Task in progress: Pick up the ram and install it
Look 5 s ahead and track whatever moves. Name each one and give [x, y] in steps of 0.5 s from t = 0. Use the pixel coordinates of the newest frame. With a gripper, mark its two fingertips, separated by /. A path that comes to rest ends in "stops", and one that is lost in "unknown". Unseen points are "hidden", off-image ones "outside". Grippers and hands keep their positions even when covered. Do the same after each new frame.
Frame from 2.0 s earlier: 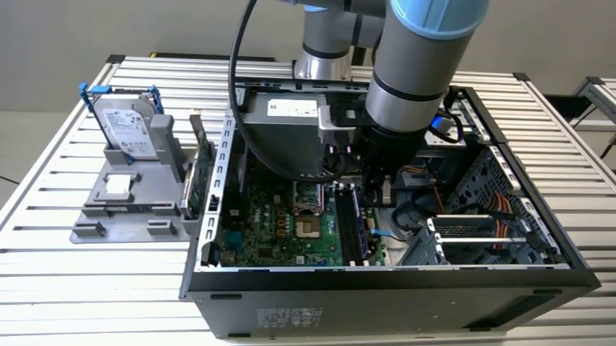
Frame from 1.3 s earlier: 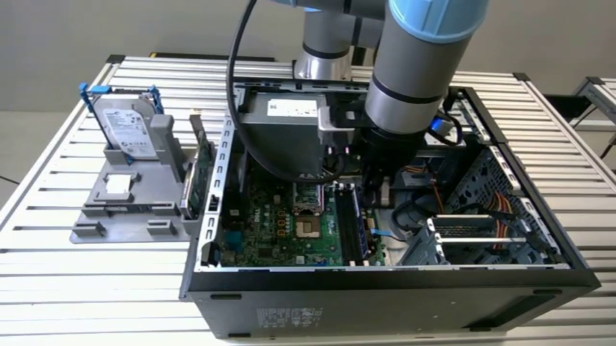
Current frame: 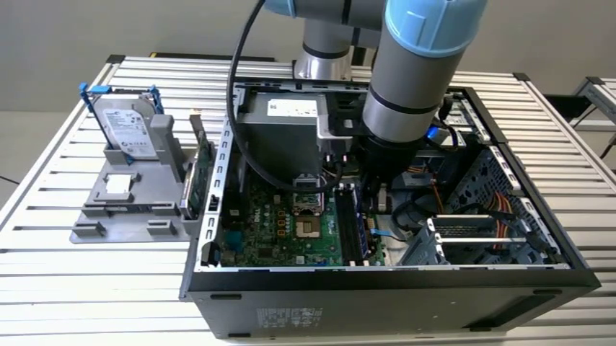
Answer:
gripper: [363, 210]/[363, 210] [362, 211]/[362, 211] [362, 214]/[362, 214] [361, 215]/[361, 215] [364, 208]/[364, 208] [367, 200]/[367, 200] [369, 193]/[369, 193] [370, 190]/[370, 190] [372, 185]/[372, 185] [373, 182]/[373, 182] [375, 179]/[375, 179]

